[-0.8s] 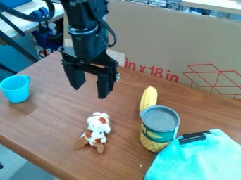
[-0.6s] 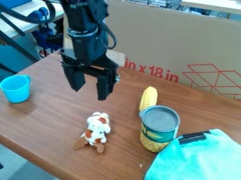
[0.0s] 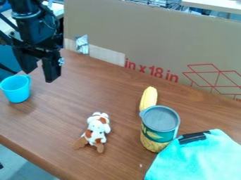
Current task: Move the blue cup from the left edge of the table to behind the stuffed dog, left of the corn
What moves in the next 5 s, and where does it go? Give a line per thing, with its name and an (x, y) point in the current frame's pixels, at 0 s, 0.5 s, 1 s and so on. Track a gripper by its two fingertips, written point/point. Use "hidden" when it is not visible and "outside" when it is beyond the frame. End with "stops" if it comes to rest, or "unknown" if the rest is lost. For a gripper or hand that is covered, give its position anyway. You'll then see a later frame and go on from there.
blue plastic cup: (16, 89) (16, 89) (16, 89) (16, 89) (16, 89) (17, 88) (17, 87) (17, 85) (67, 79) (99, 82) (104, 91)
black robot gripper: (29, 73)/(49, 82) (13, 75)/(31, 83) (3, 79)/(19, 86) (0, 81)/(16, 88) (13, 86)/(32, 90) (22, 87)/(41, 93) (23, 87)/(34, 91) (23, 87)/(28, 89) (72, 83)/(75, 85) (103, 88)/(107, 90) (105, 92)/(111, 95)

